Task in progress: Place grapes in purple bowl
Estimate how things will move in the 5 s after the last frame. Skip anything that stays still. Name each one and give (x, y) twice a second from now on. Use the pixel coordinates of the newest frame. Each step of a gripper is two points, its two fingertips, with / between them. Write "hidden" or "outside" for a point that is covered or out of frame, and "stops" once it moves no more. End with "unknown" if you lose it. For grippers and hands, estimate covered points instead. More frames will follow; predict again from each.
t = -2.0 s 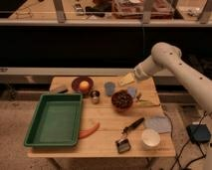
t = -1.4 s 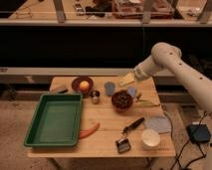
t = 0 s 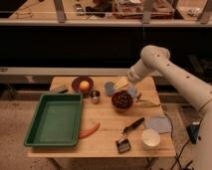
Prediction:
bunch of dark grapes: (123, 99) (123, 99) (123, 100) (122, 101) (122, 100) (122, 100) (122, 100) (121, 100) (119, 101) (119, 100) (119, 96)
robot's right gripper: (131, 85)/(115, 90) (127, 92)/(111, 98) (128, 94)/(113, 99) (126, 96)/(116, 99) (127, 96)/(116, 100) (129, 97)/(114, 101) (127, 97)/(113, 102) (123, 100)/(116, 102) (122, 102)/(121, 102) (122, 99)/(121, 100) (121, 88)/(120, 89)

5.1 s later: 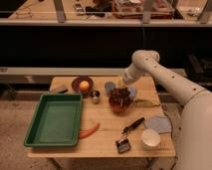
bunch of dark grapes: (120, 96) (121, 88) (121, 82) (114, 77) (103, 74) (95, 72) (93, 72) (93, 72) (91, 72) (90, 72) (89, 71)
robot's right gripper: (122, 87)/(121, 87) (123, 81)/(122, 81) (123, 75)/(122, 75) (119, 70)/(118, 71) (105, 66)/(104, 67) (95, 65)/(94, 65) (94, 65)/(93, 65) (93, 65)/(93, 65) (93, 65)/(93, 66) (93, 65)/(92, 65) (92, 64)/(91, 65)

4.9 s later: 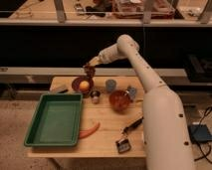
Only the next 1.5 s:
bunch of dark grapes: (89, 71) (87, 72) (86, 73) (85, 74)
robot's right gripper: (92, 64)/(91, 64) (91, 65)/(90, 65) (89, 65)/(87, 66) (89, 64)/(82, 69)

